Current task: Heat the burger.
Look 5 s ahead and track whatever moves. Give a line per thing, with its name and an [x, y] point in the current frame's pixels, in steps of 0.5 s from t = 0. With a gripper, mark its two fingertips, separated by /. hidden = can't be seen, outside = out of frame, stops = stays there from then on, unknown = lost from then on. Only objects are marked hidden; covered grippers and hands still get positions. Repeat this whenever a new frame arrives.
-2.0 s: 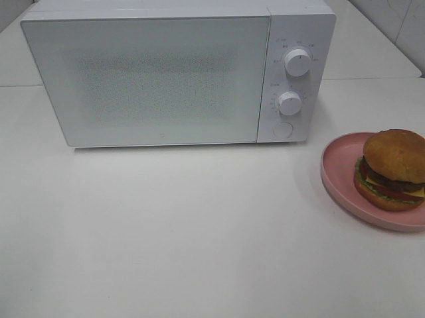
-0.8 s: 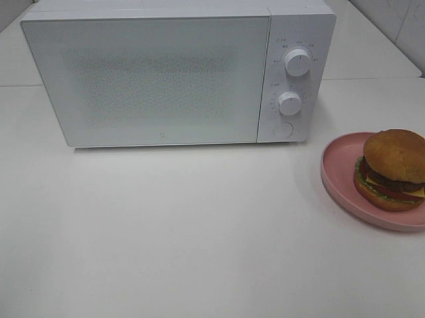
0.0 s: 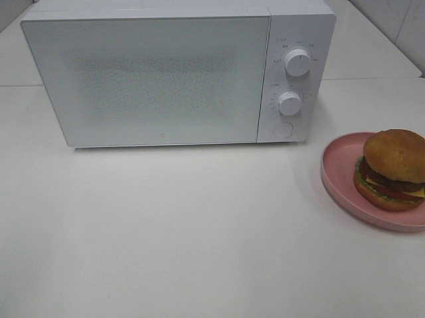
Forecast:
black robot gripper: outside outside outside outside outside outside outside [351, 83]/[361, 62] [250, 145]/[260, 119] [233, 172]/[247, 148] [225, 149]/[239, 138]

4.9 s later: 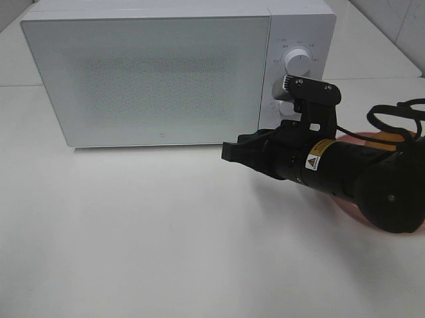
black robot gripper: [223, 152]/[239, 140] [232, 138]/[238, 127] [255, 133]/[258, 127] [274, 140]/[275, 134] [275, 138]/[277, 133] [279, 133]/[279, 128] stops

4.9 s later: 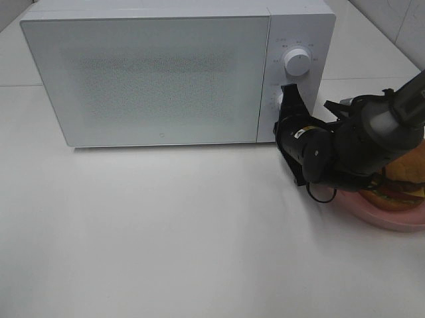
white microwave door: [154, 81] [154, 81] [150, 96] [131, 119] [100, 146] [90, 154] stops
black robot gripper: [280, 131]/[281, 127] [280, 131]/[281, 127] [280, 131]/[280, 127] [277, 128]/[278, 124] [272, 122]/[273, 117] [261, 109]/[263, 104] [238, 120]/[242, 96] [233, 149]/[238, 119] [239, 157]/[245, 129] [246, 159]/[254, 136] [251, 160]/[260, 141]

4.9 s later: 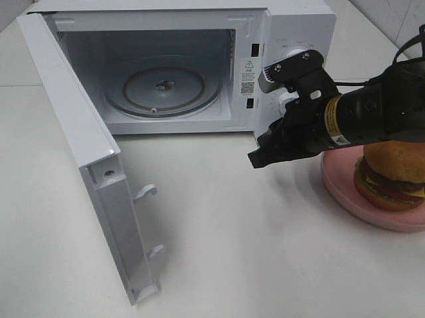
pink plate: [384, 182] [384, 182] [384, 182] [384, 182] [384, 182] [384, 182] [384, 182] [384, 182] [384, 182] [382, 181] [377, 175]
burger: [393, 170] [393, 170] [393, 170] [393, 170] [393, 170] [393, 170] [393, 170] [393, 170] [393, 170] [392, 169] [388, 162]
black robot gripper: [251, 160]/[260, 140] [250, 159]/[260, 141] [255, 164]/[263, 143] [267, 170]/[279, 141] [273, 173]/[302, 153] [275, 179]/[310, 173] [289, 183]/[331, 167] [299, 192]/[346, 173] [302, 203]/[343, 184] [313, 202]/[337, 187] [319, 193]/[334, 181]

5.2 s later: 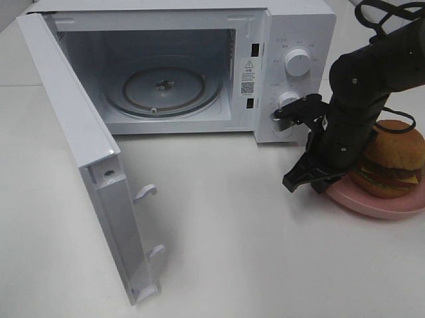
pink plate: [375, 171] [361, 166] [365, 189] [351, 174] [350, 161] [322, 161] [276, 162] [233, 154] [197, 151] [176, 130] [163, 117]
burger: [386, 159] [375, 154] [382, 174] [363, 156] [356, 138] [324, 135] [276, 135] [230, 125] [193, 122] [172, 101] [159, 89]
black robot gripper: [319, 191]/[333, 178] [317, 189]/[331, 175] [333, 221]/[344, 203] [334, 211]/[342, 192] [342, 201]/[347, 182] [336, 197]/[338, 176] [314, 193]/[312, 172] [280, 184]/[276, 165] [248, 182]/[242, 163] [224, 159]/[220, 140] [207, 144]/[203, 127]

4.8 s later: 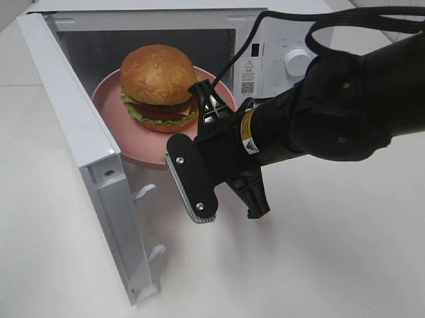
pink plate: [164, 117] [162, 116] [160, 114] [163, 103] [146, 111] [151, 97] [162, 94] [166, 94] stops
burger: [160, 89] [157, 90] [155, 91] [160, 75] [139, 85] [148, 73] [161, 71] [167, 72] stops
black robot gripper: [210, 144]/[206, 127] [204, 143]/[200, 126] [198, 142]/[194, 125] [197, 127]/[193, 112] [179, 130]/[176, 116] [178, 118]/[175, 104] [178, 113]/[178, 101] [175, 117]/[183, 105] [168, 119]/[189, 110] [173, 115]/[208, 95] [195, 139]/[237, 117]

